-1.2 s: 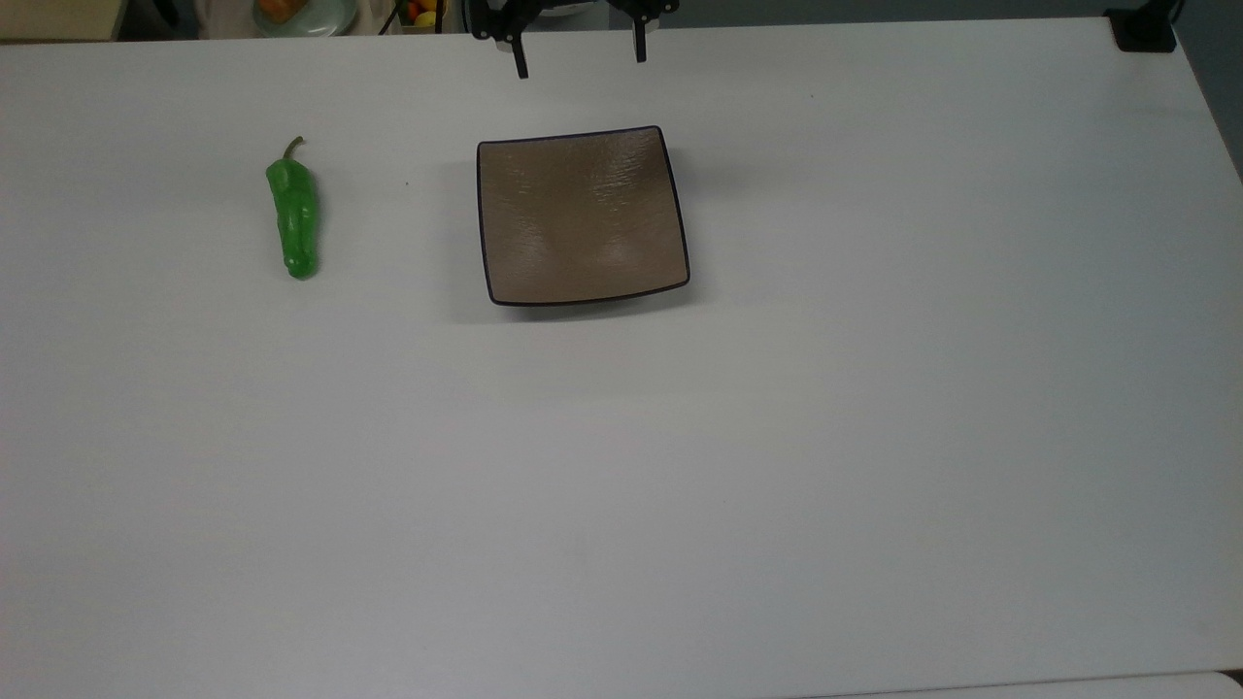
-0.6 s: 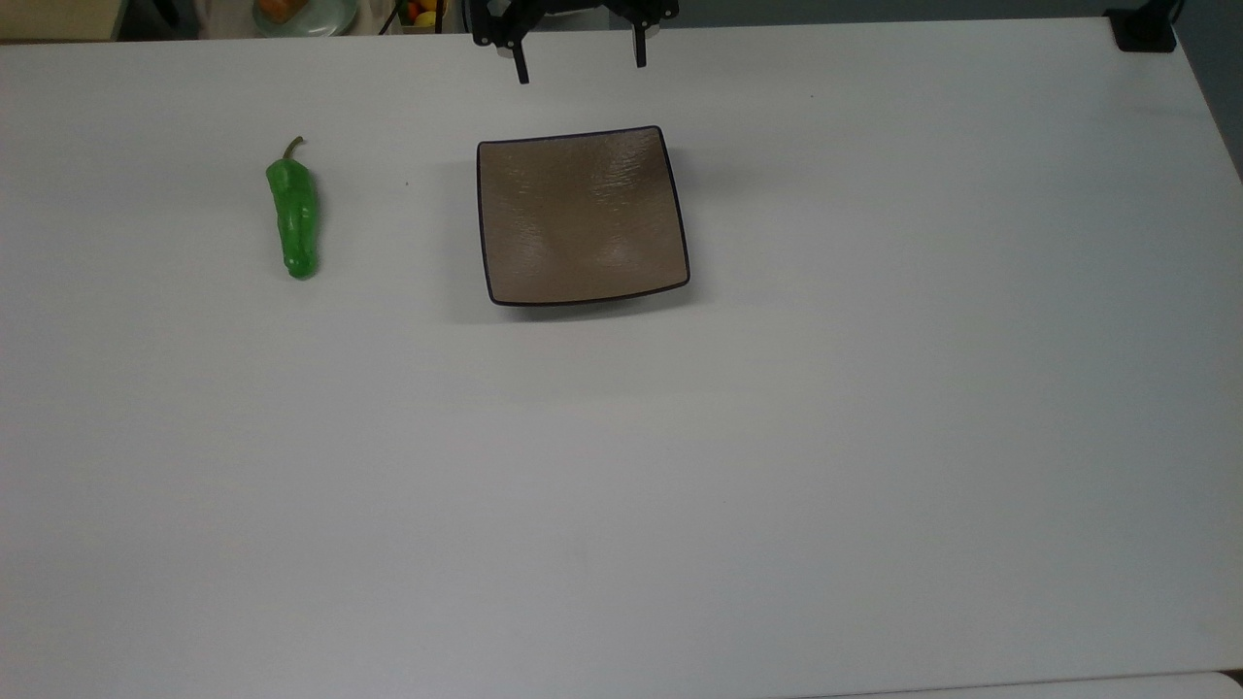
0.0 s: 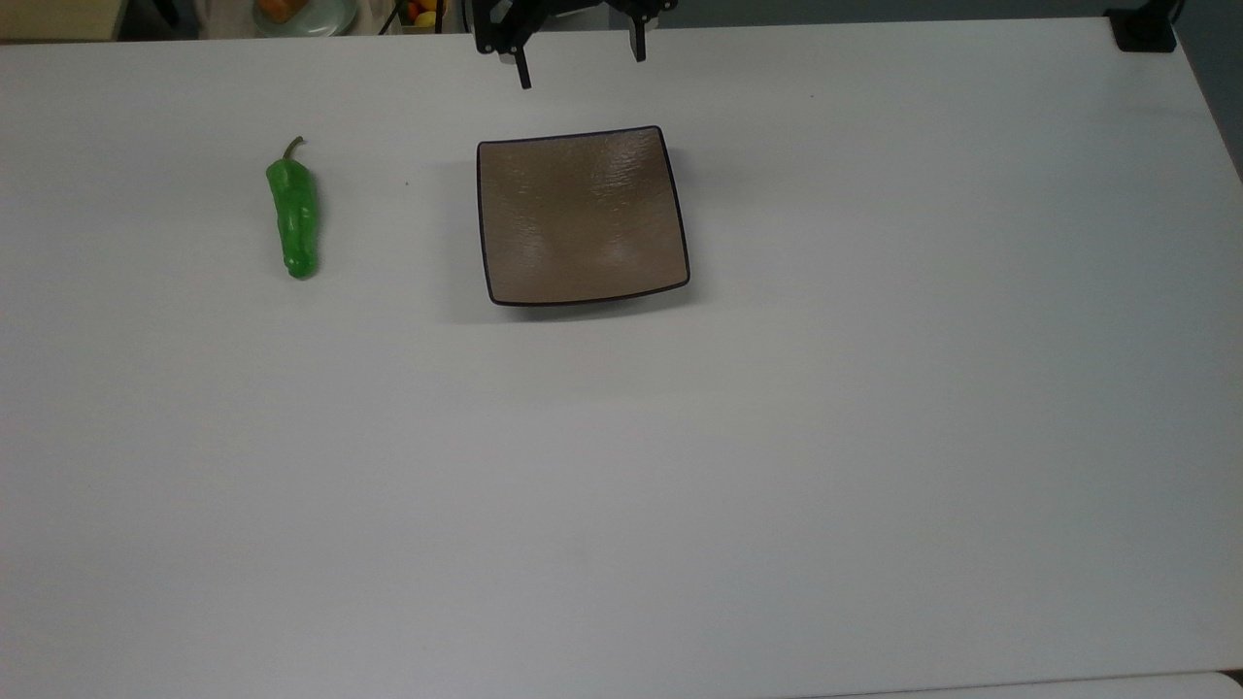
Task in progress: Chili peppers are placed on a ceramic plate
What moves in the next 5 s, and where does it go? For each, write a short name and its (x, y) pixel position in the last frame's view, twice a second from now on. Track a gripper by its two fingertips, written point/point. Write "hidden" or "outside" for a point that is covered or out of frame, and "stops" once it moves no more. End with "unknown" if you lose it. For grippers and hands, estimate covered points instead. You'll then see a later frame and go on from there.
green chili pepper: (295, 214) (295, 214) (295, 214) (295, 214) (295, 214) (295, 214) (295, 214) (295, 214) (298, 212) (320, 170) (383, 138)
gripper: (530, 95)/(629, 67) (496, 99)/(589, 63) (358, 100)/(454, 74) (274, 118)/(362, 99) (248, 160)/(331, 150) (270, 208)/(349, 200) (290, 237)/(366, 230) (304, 248)/(366, 242) (320, 249)/(352, 246) (321, 196)/(355, 190) (386, 162)/(423, 151)

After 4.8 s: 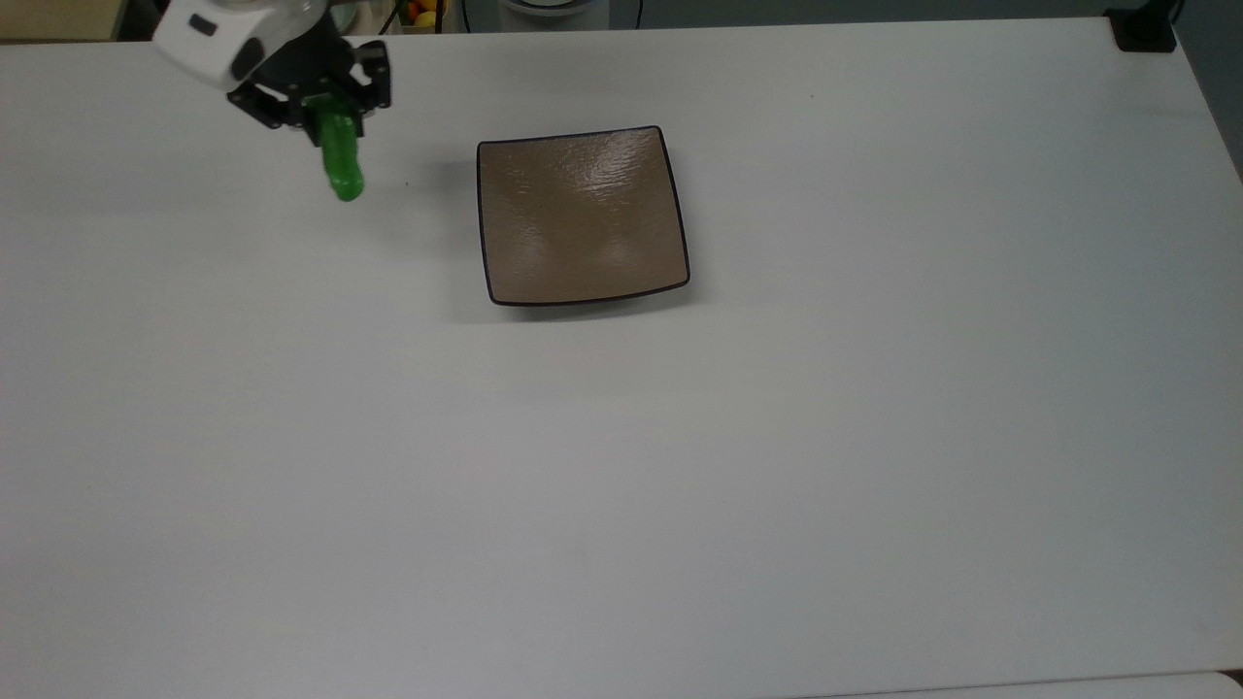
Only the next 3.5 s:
green chili pepper: (336, 136) (462, 149) (534, 194) (567, 247) (575, 256) stops
gripper: (346, 166)/(382, 157) (459, 166)/(496, 156) (532, 215)/(568, 208) (569, 272)/(603, 268) (559, 275)/(622, 270) (545, 243)/(629, 237) (530, 110)/(626, 102) (565, 43)/(666, 30)

